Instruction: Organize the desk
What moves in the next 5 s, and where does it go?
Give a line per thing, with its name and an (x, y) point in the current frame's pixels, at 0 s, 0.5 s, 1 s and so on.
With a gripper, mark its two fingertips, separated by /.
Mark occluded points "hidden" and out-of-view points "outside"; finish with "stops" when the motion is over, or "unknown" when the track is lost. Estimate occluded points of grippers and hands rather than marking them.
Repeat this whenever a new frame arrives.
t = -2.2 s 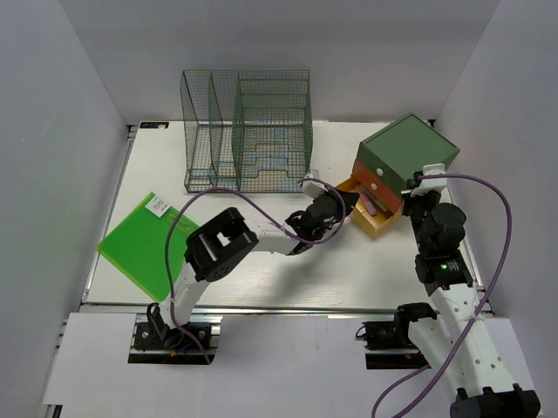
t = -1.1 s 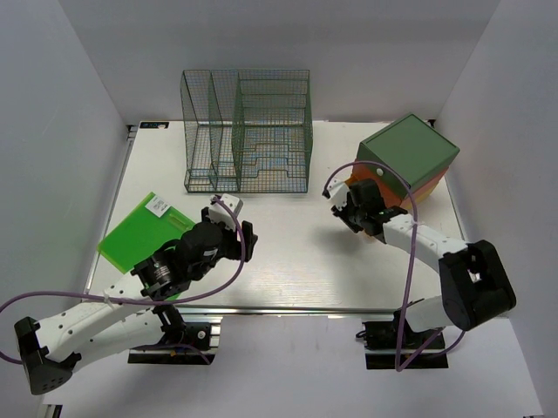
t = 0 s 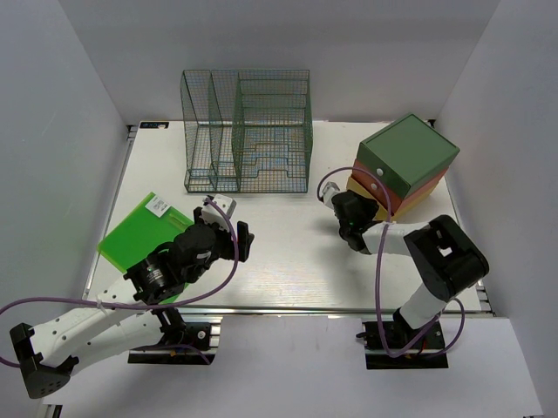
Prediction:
green plastic folder: (160, 248) (160, 248) (160, 248) (160, 248) (160, 248) (160, 248) (160, 248) (160, 248) (158, 250) (158, 255) (174, 253)
robot's left gripper: (226, 225)/(252, 234) (225, 225)/(252, 235) (225, 225)/(252, 234) (224, 227)/(251, 235) (197, 245)/(219, 240) (163, 259)/(185, 244) (180, 241)/(211, 233) (185, 236)/(216, 230) (179, 240)/(209, 233) stops
robot's right gripper: (369, 207)/(374, 200) (373, 205)/(377, 200) (376, 206)/(378, 203) (326, 230)/(338, 208) (306, 243)/(314, 224) (243, 236)/(252, 216) (217, 239)/(229, 223) (207, 246)/(218, 233) (204, 249)/(208, 244) (207, 247)/(207, 247) (224, 239)/(224, 239)

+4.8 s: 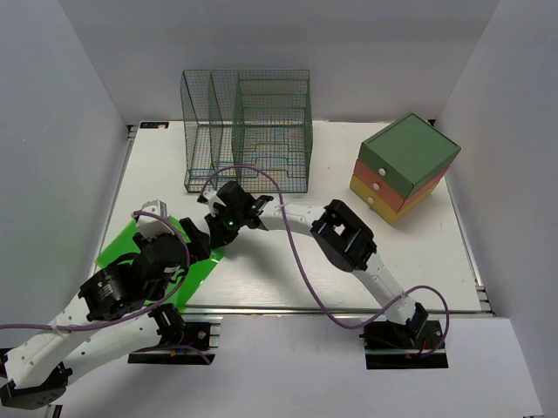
green plastic folder: (160, 256) (190, 250) (207, 248) stops
robot's left gripper: (177, 243)/(206, 235) (181, 244)/(211, 236) (207, 265)/(234, 257) (216, 279)/(240, 266) (215, 288)/(241, 276) (216, 286)/(241, 273) (211, 293)/(234, 278) (209, 302)/(229, 283) stops
robot's right gripper: (213, 246)/(213, 245) (240, 233)/(240, 233) (273, 231)/(273, 231) (288, 241)/(293, 234) (284, 235)/(295, 221) (273, 234)/(284, 217) (269, 239)/(279, 225) (262, 244)/(272, 230) (251, 243)/(260, 229) (249, 243)/(255, 233) (251, 244)/(256, 235)

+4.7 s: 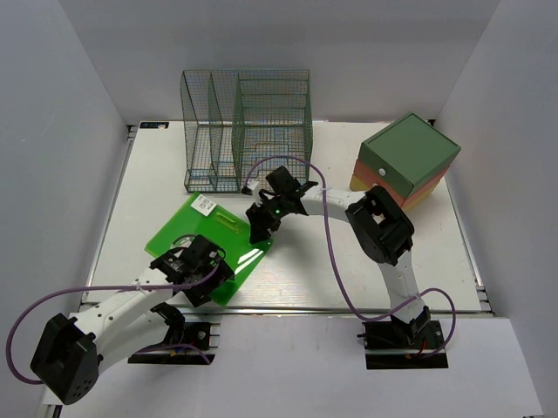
green plastic folder: (209, 249) (208, 253) (207, 256) (206, 258) (205, 259) (204, 259) (202, 259) (199, 259) (198, 257) (195, 244) (194, 214)
robot's left gripper: (210, 298)/(232, 280) (208, 304)/(231, 285) (205, 312)/(228, 294) (205, 313)/(229, 295) (205, 313)/(229, 295) (206, 313)/(229, 295) (206, 314)/(229, 297) (206, 314)/(230, 297) (206, 313)/(230, 295) (204, 311)/(228, 294) (200, 266)/(225, 253)
robot's right gripper: (250, 243)/(255, 234) (251, 246)/(254, 238) (249, 250)/(250, 244) (250, 253)/(254, 247) (248, 254)/(253, 247) (249, 257)/(253, 249) (255, 265)/(254, 259) (248, 283)/(250, 277) (244, 269)/(248, 262) (243, 261)/(243, 261) (248, 227)/(248, 227)

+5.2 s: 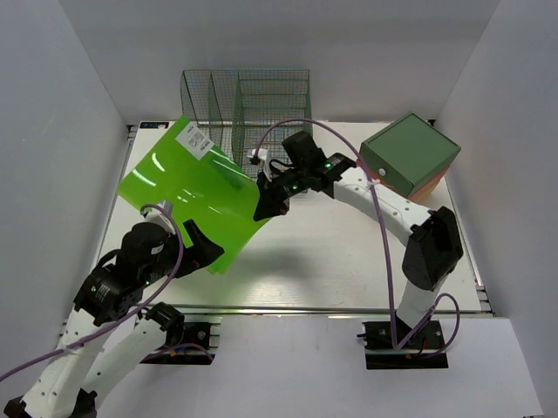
green plastic folder: (195, 195) (212, 158) (225, 136) (223, 158) (226, 161) (229, 163) (197, 145) (185, 119) (198, 99) (204, 87) (205, 84)
robot's left gripper: (197, 259)/(222, 249) (188, 240)/(212, 240) (202, 201)/(227, 213) (207, 190)/(224, 209) (223, 191)/(229, 200) (228, 201)/(228, 201) (209, 185)/(209, 185) (189, 144)/(189, 144) (211, 116)/(211, 116) (210, 102)/(210, 102) (208, 97)/(208, 97)
robot's right gripper: (253, 219)/(253, 219) (274, 187)/(274, 187) (293, 193)/(293, 193) (298, 207)/(298, 207) (302, 212)/(302, 212) (302, 213)/(300, 209) (301, 213)/(304, 187) (317, 216)/(317, 216) (316, 236)/(316, 236) (317, 237)/(317, 237) (318, 242)/(318, 242)

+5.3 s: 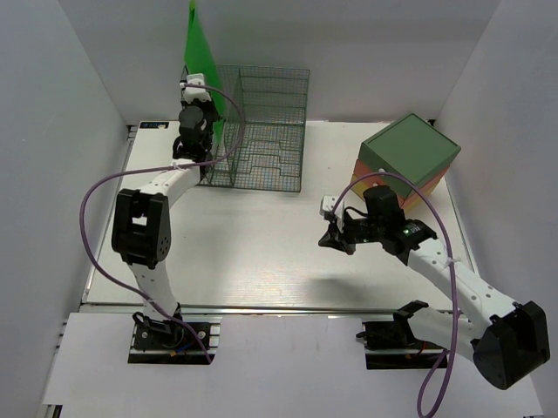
green plastic folder: (204, 84) (206, 90) (208, 94) (210, 95) (212, 100) (215, 100) (218, 100) (221, 99) (225, 97) stops
wire mesh desk organizer: (244, 129) (244, 128) (245, 128) (248, 129) (248, 130) (250, 130) (252, 130) (254, 129) stops
robot's left gripper: (207, 93)/(207, 93) (211, 104)/(211, 104) (211, 106)/(211, 106) (216, 109)/(216, 109) (217, 119)/(217, 119) (219, 119)/(219, 119) (223, 116)/(223, 116) (225, 118)/(225, 118) (227, 111)/(227, 111) (233, 112)/(233, 112) (225, 110)/(225, 110)

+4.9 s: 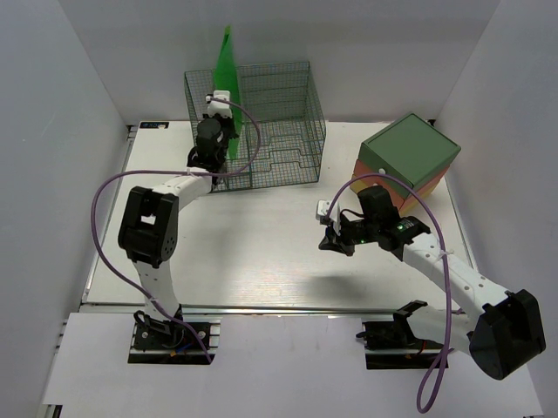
green plastic folder: (227, 96) (227, 93) (227, 90) (227, 89) (227, 88) (227, 87) (227, 90) (228, 92) (228, 91) (228, 100) (227, 107)
robot's left gripper: (227, 111)/(227, 111) (226, 101)/(226, 101) (228, 105)/(228, 105) (228, 106)/(228, 106) (226, 106)/(226, 106) (225, 106)/(225, 106) (228, 109)/(228, 109) (228, 113)/(228, 113) (229, 109)/(229, 109) (231, 118)/(231, 118) (224, 125)/(238, 130)

